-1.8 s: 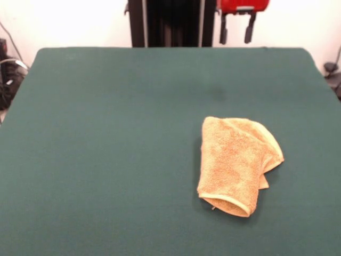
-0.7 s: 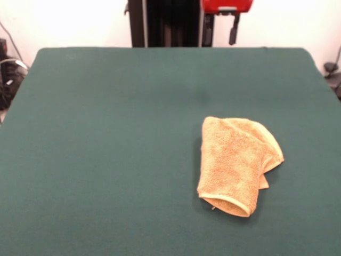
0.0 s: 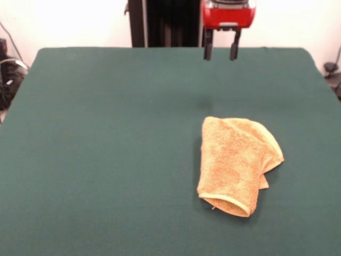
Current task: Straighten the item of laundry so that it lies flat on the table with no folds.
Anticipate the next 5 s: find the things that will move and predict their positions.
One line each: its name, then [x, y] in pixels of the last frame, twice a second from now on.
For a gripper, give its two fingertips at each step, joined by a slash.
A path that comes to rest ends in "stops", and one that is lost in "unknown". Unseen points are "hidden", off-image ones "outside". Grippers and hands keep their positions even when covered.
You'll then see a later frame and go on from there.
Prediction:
gripper: [234, 60]/[215, 60] [235, 70]/[215, 70] [237, 74]/[216, 74] [245, 86]/[223, 86] [254, 103]/[232, 103] [256, 110]/[233, 110] [257, 112]/[234, 112] [258, 117]/[235, 117] [254, 130]/[231, 130] [254, 136]/[233, 136] [255, 140]/[233, 140]

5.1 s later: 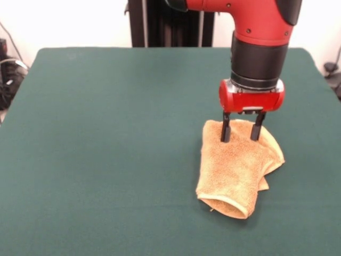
orange towel: [235, 164] [236, 164] [236, 164] [236, 164] [236, 164] [237, 164] [238, 163] [243, 152] [224, 148] [165, 149] [147, 146]
gripper: [255, 140]/[233, 141] [255, 142]/[234, 143] [255, 143]/[234, 143] [252, 144]/[236, 144] [245, 146]/[244, 146] [245, 146]/[244, 146] [248, 138]/[247, 138] [254, 120]/[252, 120] [235, 118]/[234, 118] [173, 120]/[171, 120] [150, 118]/[149, 118]

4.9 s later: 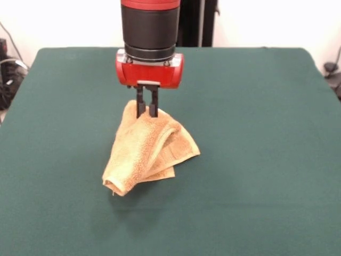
orange towel: [146, 147] [151, 145] [159, 140] [170, 127] [162, 111] [153, 97] [156, 90] [159, 84] [164, 81] [167, 81] [168, 81]
gripper: [153, 119]/[151, 119] [157, 120]/[156, 120] [168, 113]/[167, 113] [181, 97]/[180, 97] [177, 80]/[176, 80] [161, 61]/[159, 61] [165, 53]/[163, 53] [167, 45]/[165, 45] [175, 40]/[173, 40] [177, 40]/[175, 40] [178, 41]/[176, 41]

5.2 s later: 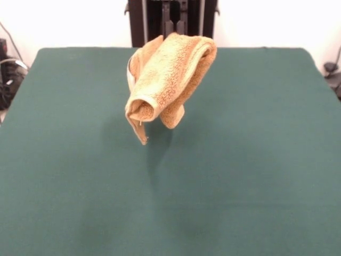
orange towel: [168, 81] [172, 88] [150, 145] stops
gripper: [178, 41]/[177, 41] [191, 41]/[180, 41] [206, 41]/[178, 41] [210, 41]/[182, 41] [229, 44]/[202, 45] [232, 54]/[205, 54] [227, 63]/[201, 63] [223, 84]/[198, 84] [223, 99]/[199, 98] [221, 101]/[198, 101] [218, 101]/[195, 101]

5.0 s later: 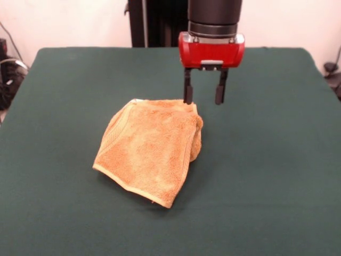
gripper: [218, 101]/[195, 101] [214, 101]/[192, 101] [204, 103]/[182, 103] [205, 112]/[185, 112] [207, 118]/[187, 118] [207, 121]/[187, 121] [207, 125]/[187, 126] [206, 128]/[187, 128] [197, 129]/[197, 129] stops

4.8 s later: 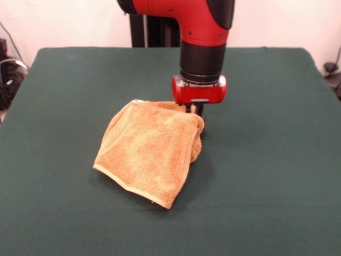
orange towel: [151, 146] [153, 147] [155, 147] [160, 147] [163, 147] [168, 146] [175, 146] [185, 144] [196, 143] [209, 142] [219, 143]
gripper: [196, 130]/[196, 130] [198, 129]/[198, 129] [206, 129]/[206, 129] [214, 130]/[214, 130] [218, 131]/[218, 131] [226, 132]/[226, 132] [238, 133]/[238, 133] [252, 133]/[252, 133] [265, 129]/[265, 129] [280, 126]/[280, 126] [295, 126]/[295, 126]

